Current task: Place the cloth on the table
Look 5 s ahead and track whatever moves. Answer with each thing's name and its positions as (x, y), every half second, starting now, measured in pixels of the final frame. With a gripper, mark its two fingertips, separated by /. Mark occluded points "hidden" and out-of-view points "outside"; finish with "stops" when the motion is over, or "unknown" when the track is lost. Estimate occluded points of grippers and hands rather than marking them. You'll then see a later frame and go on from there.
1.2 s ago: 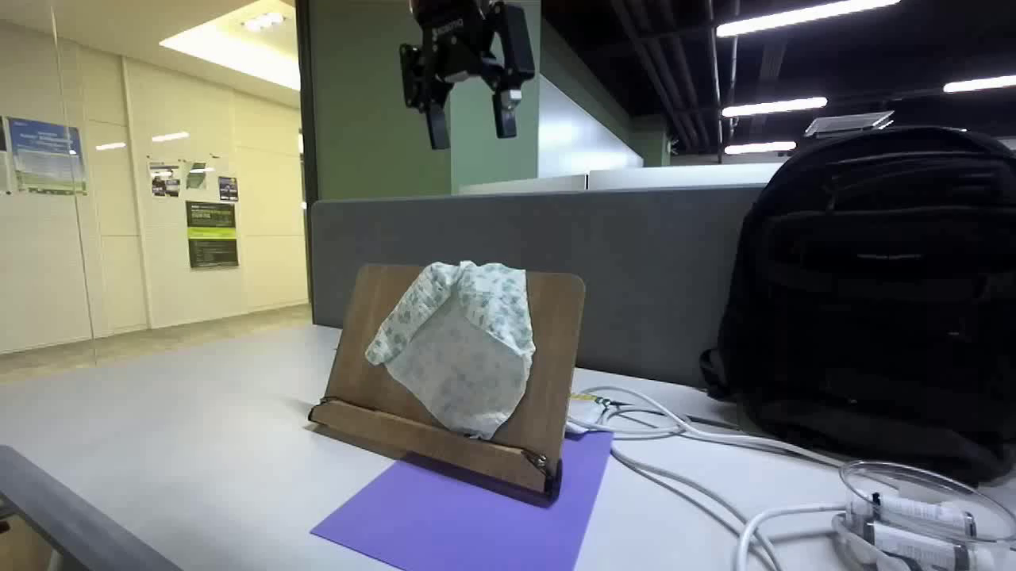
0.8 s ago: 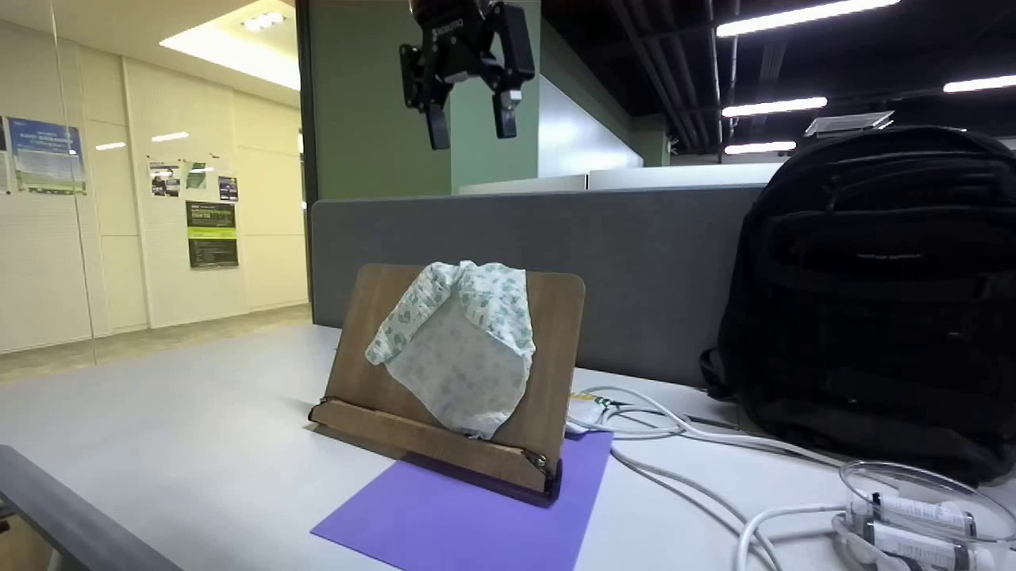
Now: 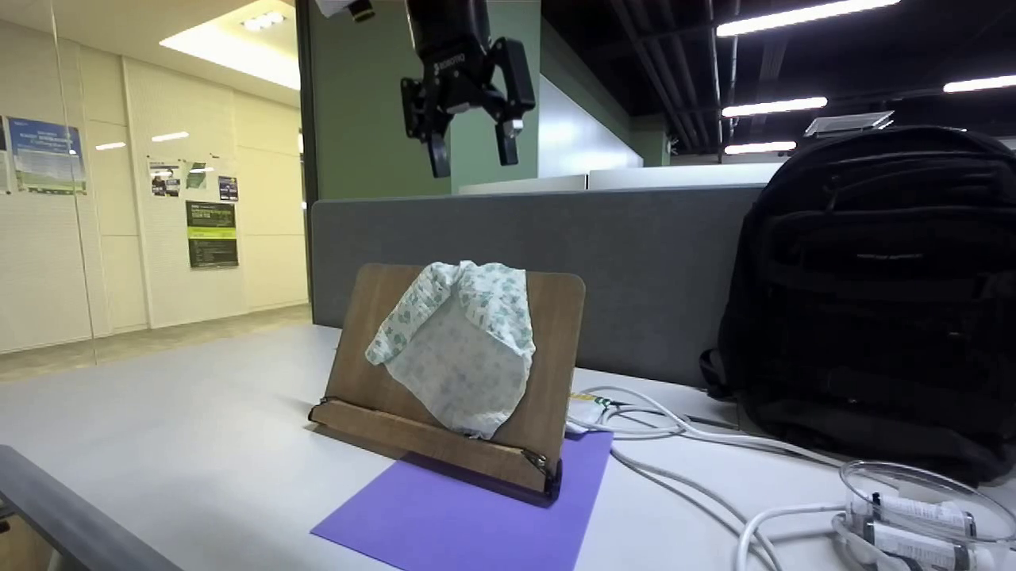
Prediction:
white cloth with green floral print: (460, 343) (460, 343) (460, 343) (460, 343) (460, 343) (462, 343) (490, 339) (576, 326) (662, 313) (709, 334) (679, 423)
black two-finger gripper: (441, 174)/(506, 163) (435, 203)/(496, 200) (428, 232)/(486, 236) (425, 259)/(476, 268) (438, 274)/(467, 280) (460, 274)/(468, 275) (498, 255)/(505, 254) (568, 210)/(578, 206) (638, 166)/(651, 159) (670, 155)/(691, 145) (630, 211)/(663, 199)

